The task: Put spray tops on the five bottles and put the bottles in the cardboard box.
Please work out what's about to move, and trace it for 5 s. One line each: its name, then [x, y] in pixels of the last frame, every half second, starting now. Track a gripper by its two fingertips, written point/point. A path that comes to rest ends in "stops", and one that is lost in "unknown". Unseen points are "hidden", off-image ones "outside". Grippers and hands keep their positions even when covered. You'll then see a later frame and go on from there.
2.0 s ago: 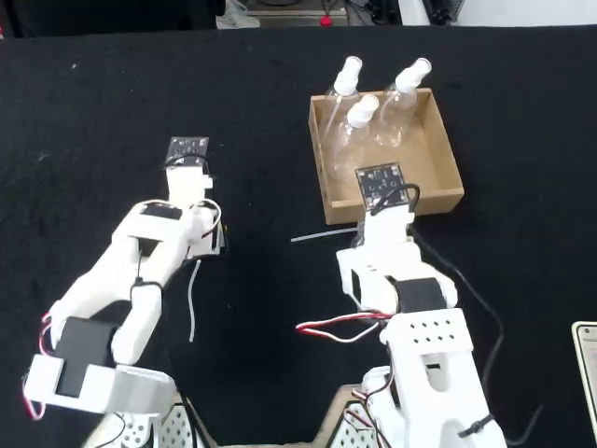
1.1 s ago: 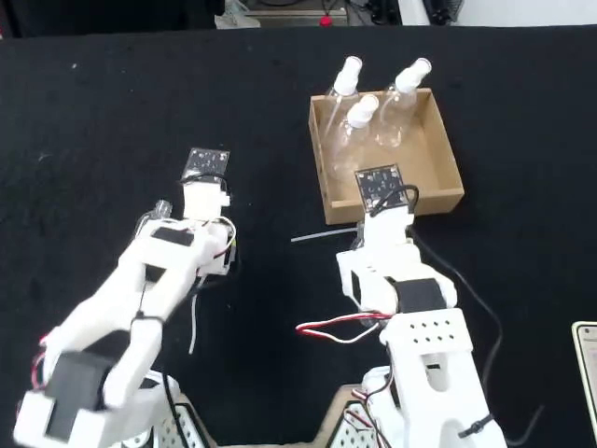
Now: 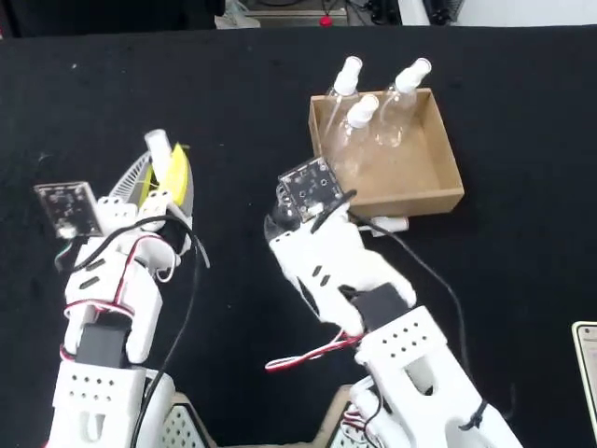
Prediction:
white spray top with tube: [171, 181] [173, 148] [204, 134] [276, 152] [290, 146] [289, 157] [287, 172] [285, 192] [284, 211] [284, 212] [361, 176]
clear plastic bottle: [298, 220] [290, 234] [294, 238] [295, 240] [295, 241] [295, 241] [295, 241] [294, 241] [294, 241] [294, 241] [360, 205]
left gripper: [154, 147]/[180, 143] [152, 116]/[186, 111] [180, 103]/[223, 104] [264, 115]/[306, 129] [281, 110]/[318, 124] [282, 124]/[316, 137] [279, 137]/[315, 150] [271, 149]/[317, 163] [257, 159]/[313, 173] [165, 136]/[221, 128] [165, 194]/[215, 184]
right gripper: [267, 215]/[304, 195] [259, 229]/[300, 199] [262, 229]/[303, 199] [263, 232]/[304, 201] [262, 232]/[304, 202] [262, 232]/[303, 202] [262, 232]/[303, 202] [262, 232]/[303, 202] [261, 232]/[303, 202] [261, 232]/[303, 202] [327, 193]/[382, 176]

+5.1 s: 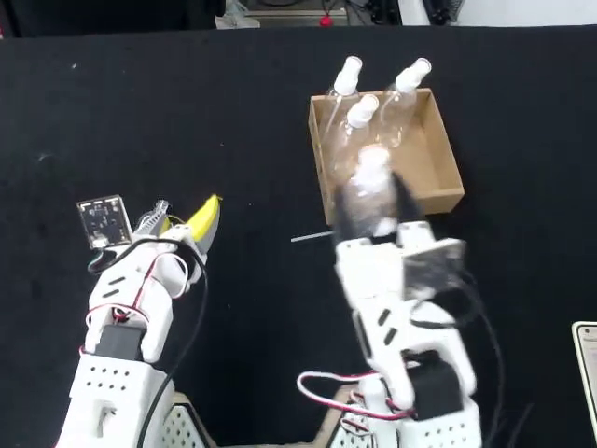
white spray top with tube: [373, 170] [401, 138] [428, 105] [440, 95] [440, 99] [449, 89] [441, 102] [436, 106] [435, 105] [432, 105] [423, 101]
clear plastic bottle: [370, 200] [394, 170] [418, 140] [427, 130] [426, 133] [432, 121] [425, 135] [422, 139] [421, 137] [418, 137] [409, 135]
right gripper: [338, 187]/[395, 172] [365, 151]/[420, 144] [393, 115]/[445, 117] [405, 103]/[454, 108] [406, 107]/[453, 113] [412, 93]/[462, 98] [408, 103]/[454, 110] [406, 105]/[450, 113] [405, 104]/[448, 111] [401, 111]/[444, 118] [392, 109]/[435, 115]

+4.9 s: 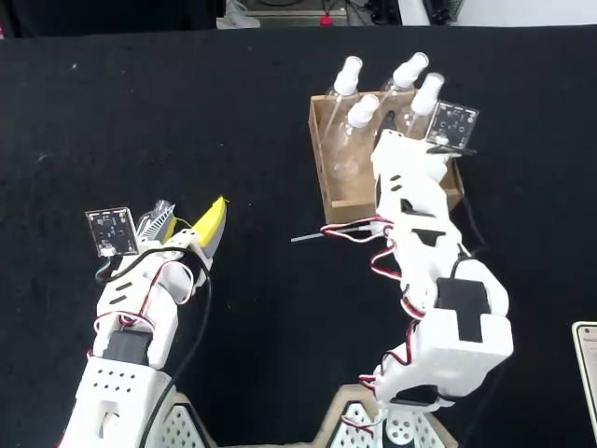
white spray top with tube: [424, 102] [421, 96] [421, 96] [418, 101] [417, 103] stops
right gripper: [392, 110]/[436, 117] [392, 105]/[434, 110] [392, 105]/[434, 110] [389, 111]/[433, 116] [389, 112]/[433, 117] [382, 113]/[429, 119] [383, 120]/[436, 128] [384, 124]/[439, 131] [385, 125]/[441, 133] [386, 134]/[445, 144] [392, 147]/[451, 156]

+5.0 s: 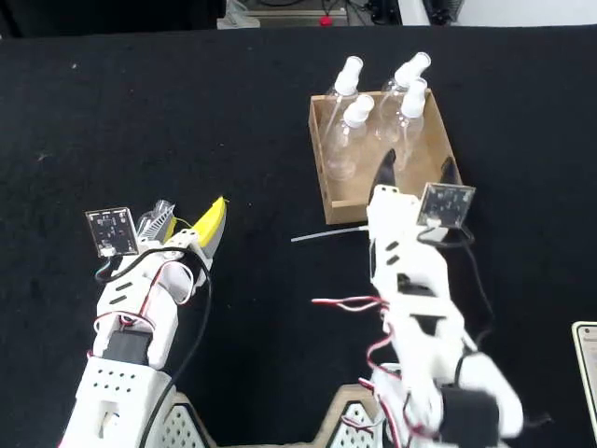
clear plastic bottle: [145, 250] [145, 250] [145, 250] [145, 250] [164, 271] [177, 283] [178, 279] [192, 272] [201, 270] [204, 272] [215, 275]
left gripper: [174, 204]/[222, 196] [138, 202]/[189, 191] [102, 200]/[157, 187] [91, 215]/[140, 201] [125, 241]/[174, 236] [102, 264]/[149, 264] [88, 287]/[132, 292] [137, 301]/[179, 318] [142, 281]/[187, 297] [125, 267]/[172, 276] [139, 286]/[183, 297]
right gripper: [392, 147]/[451, 156] [332, 187]/[390, 178] [273, 227]/[329, 201] [261, 235]/[317, 205] [262, 238]/[316, 207] stops

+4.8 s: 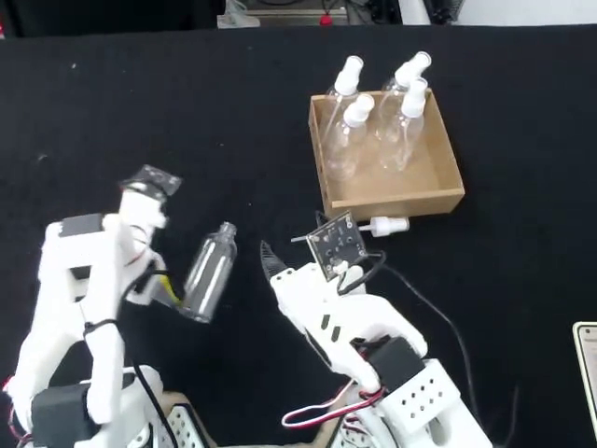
clear plastic bottle: [209, 274] [224, 277] [233, 278] [233, 278] [233, 278] [233, 278] [233, 278] [233, 278] [236, 280] [266, 290] [286, 298]
left gripper: [138, 293]/[182, 308] [139, 276]/[184, 281] [135, 261]/[180, 255] [124, 250]/[168, 232] stops
right gripper: [262, 240]/[316, 210] [262, 240]/[316, 210] [262, 236]/[318, 206] [263, 226]/[322, 195] [257, 235]/[314, 208] [250, 245]/[306, 221] [229, 264]/[282, 242] [212, 281]/[260, 259] [214, 283]/[254, 263] [245, 293]/[276, 269] [265, 305]/[292, 276]

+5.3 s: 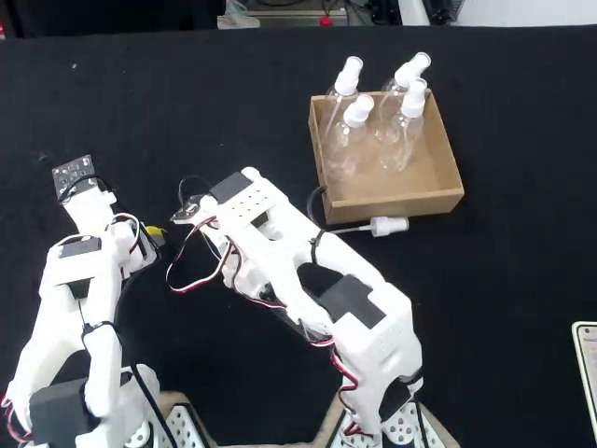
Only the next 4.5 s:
clear plastic bottle: [287, 301] hidden hidden hidden [550, 250] [548, 247] [545, 243] stops
right gripper: [266, 306]/[294, 277] [373, 280]/[410, 268] [480, 254]/[527, 259] [509, 243]/[553, 263] [534, 223]/[576, 251] [536, 217]/[578, 245] [533, 214]/[575, 241] [531, 214]/[577, 242] [530, 216]/[588, 249] [538, 207]/[595, 241]

